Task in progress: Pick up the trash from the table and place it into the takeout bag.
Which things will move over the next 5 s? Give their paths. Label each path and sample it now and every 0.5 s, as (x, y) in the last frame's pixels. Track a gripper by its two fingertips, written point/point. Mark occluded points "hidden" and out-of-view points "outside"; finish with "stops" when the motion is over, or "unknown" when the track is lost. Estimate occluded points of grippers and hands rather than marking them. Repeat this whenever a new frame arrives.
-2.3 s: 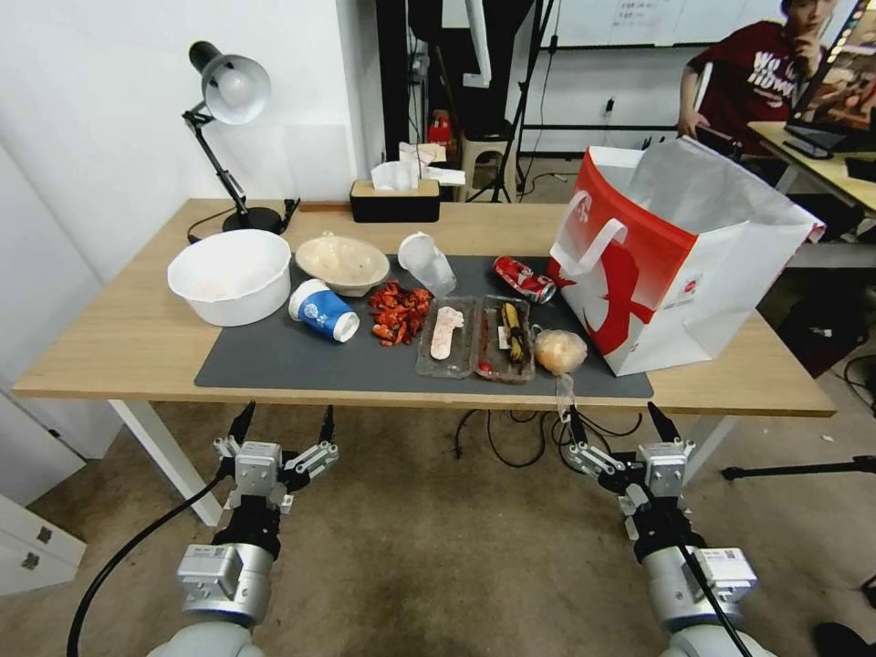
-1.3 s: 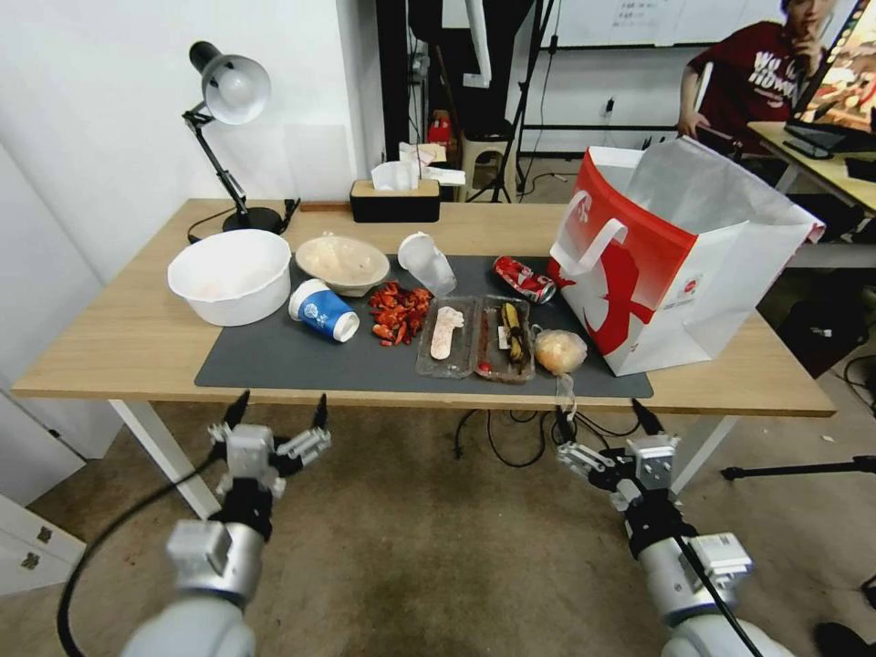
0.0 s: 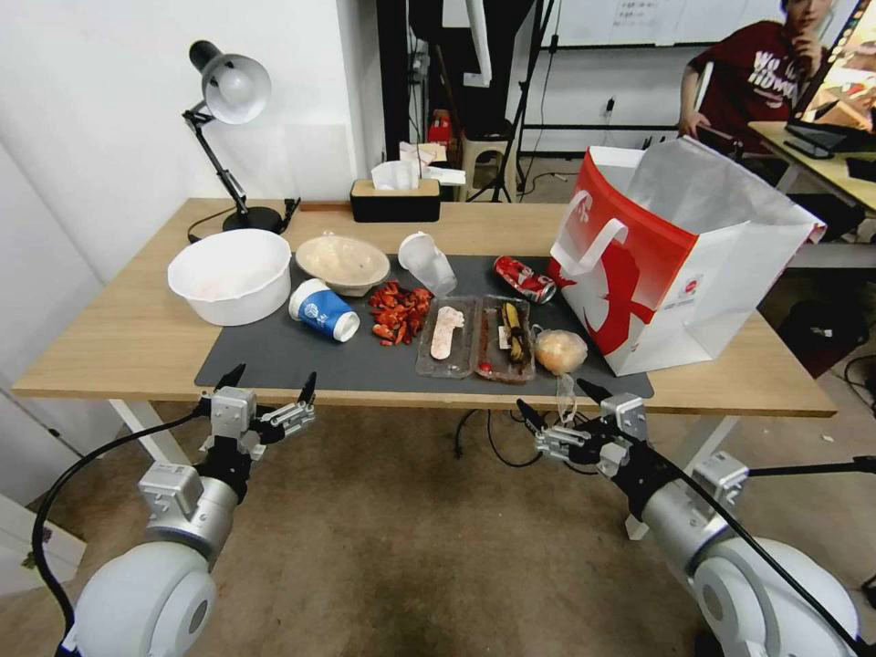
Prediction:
bun in clear plastic bag: (560, 353) (559, 352) (559, 351) (559, 350) (560, 350) (560, 350) (561, 349) (563, 344) (556, 322) (641, 194) (684, 159)
robot's left gripper: (246, 364)/(314, 373) (242, 367)/(311, 376) (234, 374)/(304, 382) (228, 382)/(299, 387) (227, 384)/(297, 389) (227, 387)/(297, 393) (225, 389)/(295, 395) (223, 390)/(294, 396) (219, 387)/(291, 393) (209, 385)/(282, 389) (216, 386)/(288, 391)
robot's right gripper: (579, 380)/(521, 399) (577, 352)/(520, 366) (591, 342)/(534, 348) (585, 341)/(529, 344) (586, 344)/(530, 345) (597, 349)/(541, 350) (585, 347)/(541, 347) (569, 342)/(557, 342) (566, 323)/(562, 324) (619, 199)/(615, 201) (742, 128)/(737, 129)

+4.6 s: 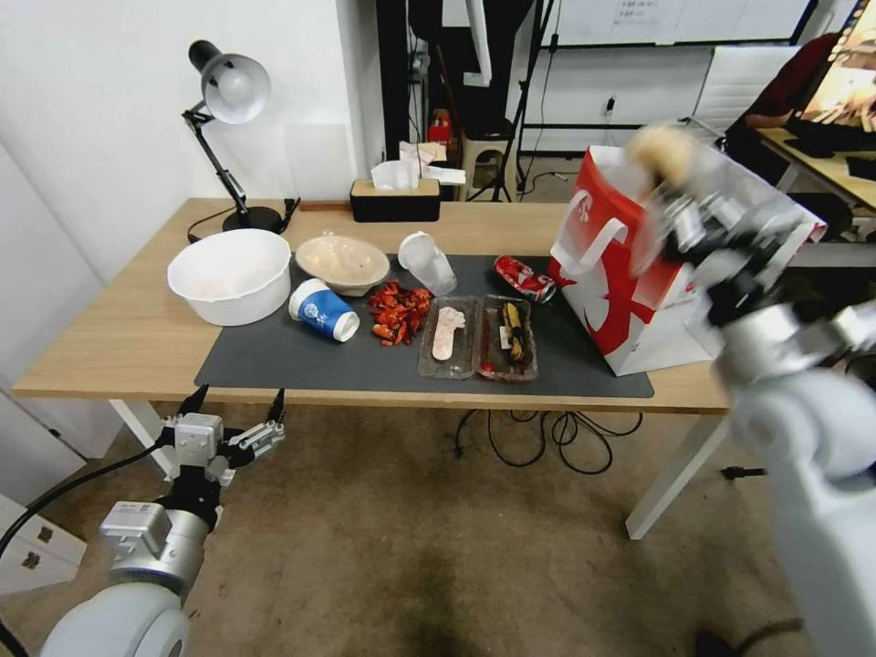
bun in clear plastic bag: (662, 163) (689, 159) (690, 160) hidden hidden hidden hidden hidden hidden hidden hidden
robot's right gripper: (656, 168)/(651, 169) (731, 139)/(726, 140) (718, 152)/(680, 155) (733, 154)/(661, 160) (697, 154)/(631, 162) (679, 305)/(610, 327) (670, 403)/(606, 409) (650, 398)/(590, 405) (646, 392)/(585, 398) (588, 323)/(529, 340) (503, 273)/(449, 290)

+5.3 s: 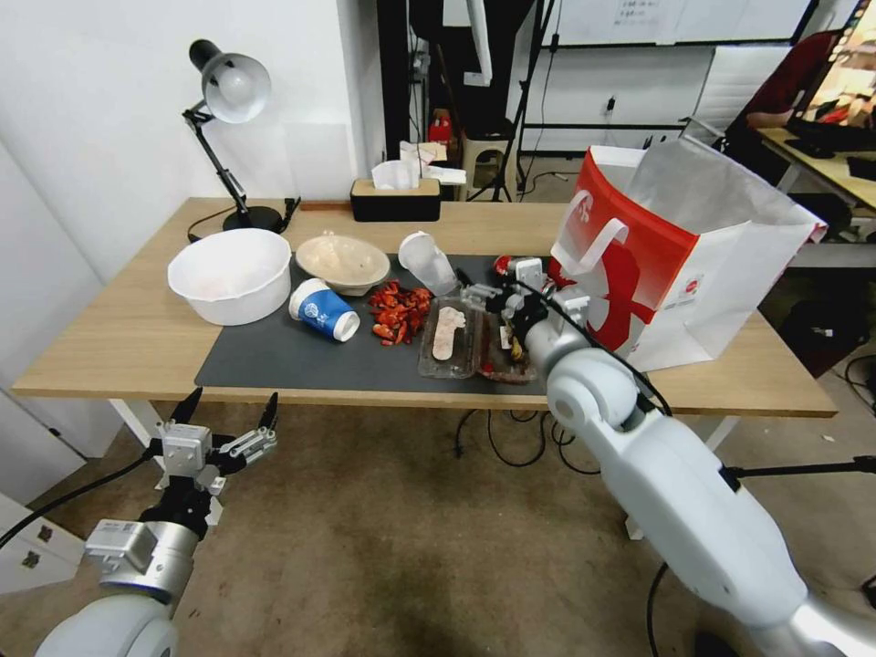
crushed red soda can: (524, 279) (524, 279) (525, 277) (527, 274) (527, 272) (527, 271) (521, 272) (520, 274) (507, 253) (494, 232) (480, 211)
robot's right gripper: (510, 260)/(455, 270) (529, 250)/(477, 256) (538, 261)/(489, 266) (549, 275)/(502, 280) (552, 278)/(505, 282) (549, 274)/(514, 276) (538, 271)/(523, 271) (530, 272)/(526, 272) (530, 244)/(526, 244) (522, 227)/(517, 228) (501, 205)/(496, 207)

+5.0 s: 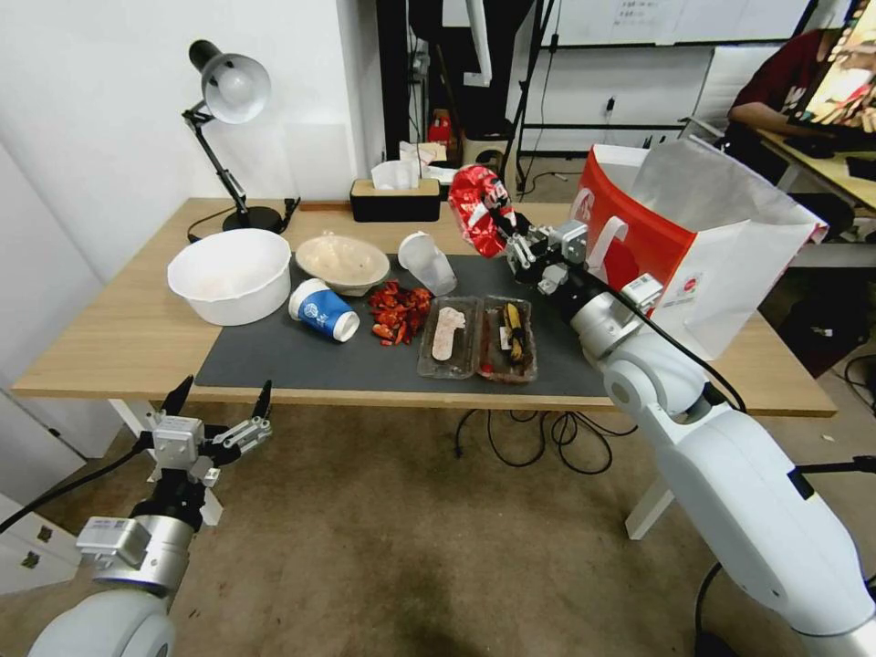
crushed red soda can: (480, 211) (628, 122) (706, 96) hidden hidden hidden hidden hidden hidden hidden hidden
robot's right gripper: (501, 205)/(496, 207) (610, 76)/(602, 79) (747, 98)/(738, 99) (754, 96)/(703, 102) (717, 123)/(641, 129) (668, 224)/(595, 239) (622, 361)/(554, 374) (599, 412)/(535, 413) stops

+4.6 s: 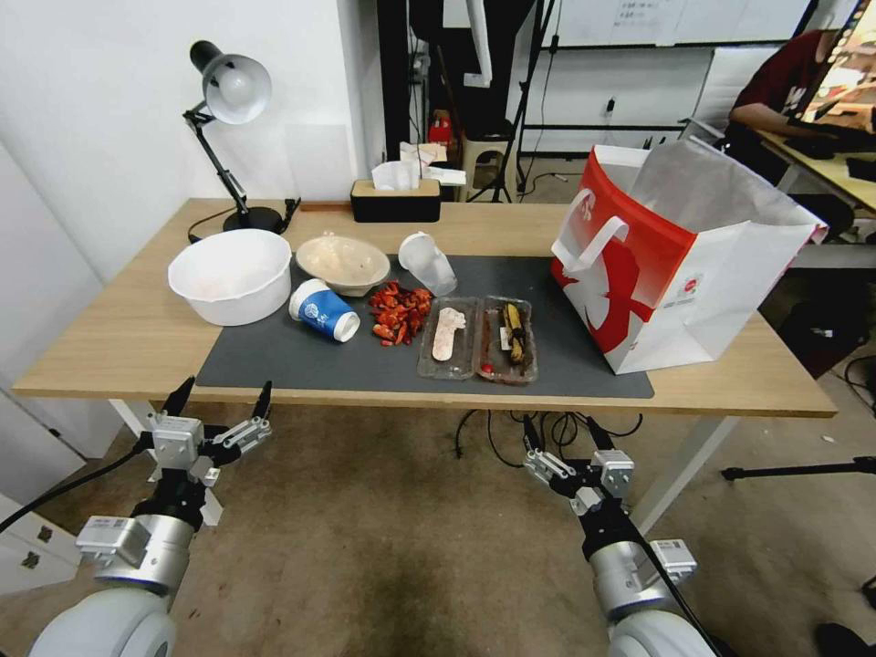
robot's left gripper: (195, 377)/(269, 382) (196, 377)/(270, 382) (195, 376)/(269, 381) (193, 373)/(268, 378) (192, 373)/(268, 378) (190, 369)/(267, 375) (223, 257)/(296, 276) (314, 246)/(369, 268) (303, 283)/(358, 287) (304, 317)/(356, 304) (294, 323)/(342, 303)

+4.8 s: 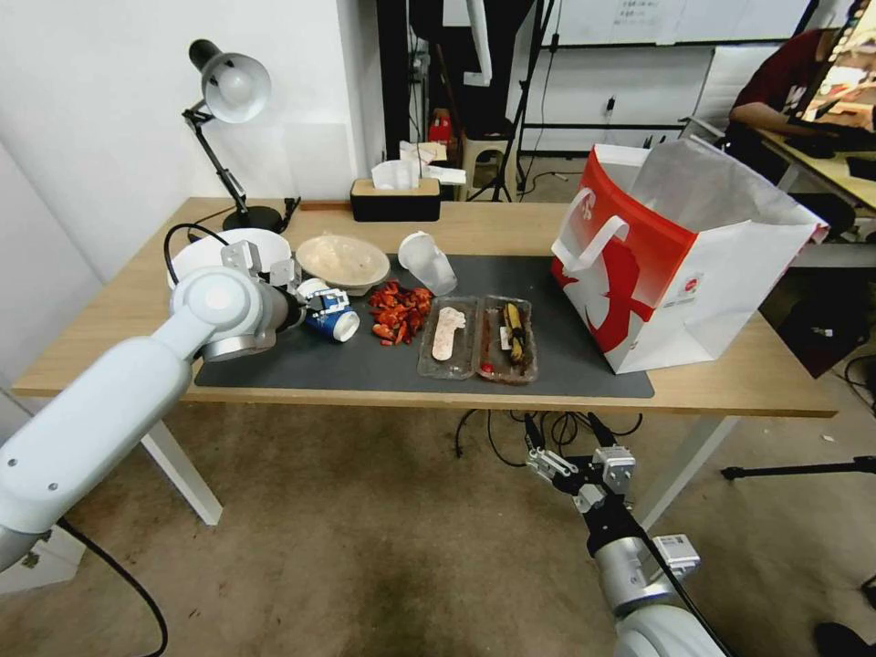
blue paper cup with white lid: (323, 311) (321, 311) (318, 311) (318, 284) (341, 180) (512, 75) (654, 85) (702, 139) (684, 183) (687, 216) hidden
robot's left gripper: (298, 321)/(347, 303) (297, 324)/(341, 304) (307, 322)/(328, 312) (311, 314)/(319, 311) (325, 215)/(332, 215) (516, 80)/(524, 84) (650, 76)/(656, 80) (701, 154)/(704, 160) (674, 163)/(683, 187) (670, 150)/(695, 211) (690, 75)/(742, 140)

